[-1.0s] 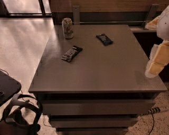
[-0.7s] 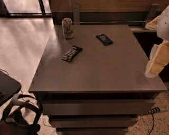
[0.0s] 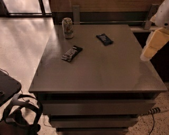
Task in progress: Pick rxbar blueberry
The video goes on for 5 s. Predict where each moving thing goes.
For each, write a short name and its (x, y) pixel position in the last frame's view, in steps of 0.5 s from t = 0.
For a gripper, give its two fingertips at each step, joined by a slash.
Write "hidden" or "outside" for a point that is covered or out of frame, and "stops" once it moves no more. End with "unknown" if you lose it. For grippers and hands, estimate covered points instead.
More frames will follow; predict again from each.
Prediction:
robot gripper with yellow fingers: (144, 59)/(151, 20) (134, 46)/(155, 18) (128, 41)/(153, 18) (125, 42)/(150, 20) (116, 42)/(139, 24) (105, 42)/(127, 27) (98, 40)/(119, 28) (96, 43)/(116, 31) (95, 45)/(114, 34) (95, 45)/(114, 34) (98, 44)/(112, 36)

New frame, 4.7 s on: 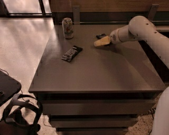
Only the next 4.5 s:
blue snack bar: (105, 40) (104, 40) (104, 40) (105, 39) (105, 39) (105, 39) (105, 39) (105, 39) (104, 37) (105, 33)
robot gripper with yellow fingers: (95, 45)/(114, 35) (99, 43)/(111, 36) (102, 42)/(109, 38) (103, 40)/(107, 38) (104, 40)/(107, 38) (104, 40)/(107, 38) (104, 40)/(107, 38) (104, 40)/(106, 38) (104, 39)/(106, 37) (105, 35)/(108, 33)

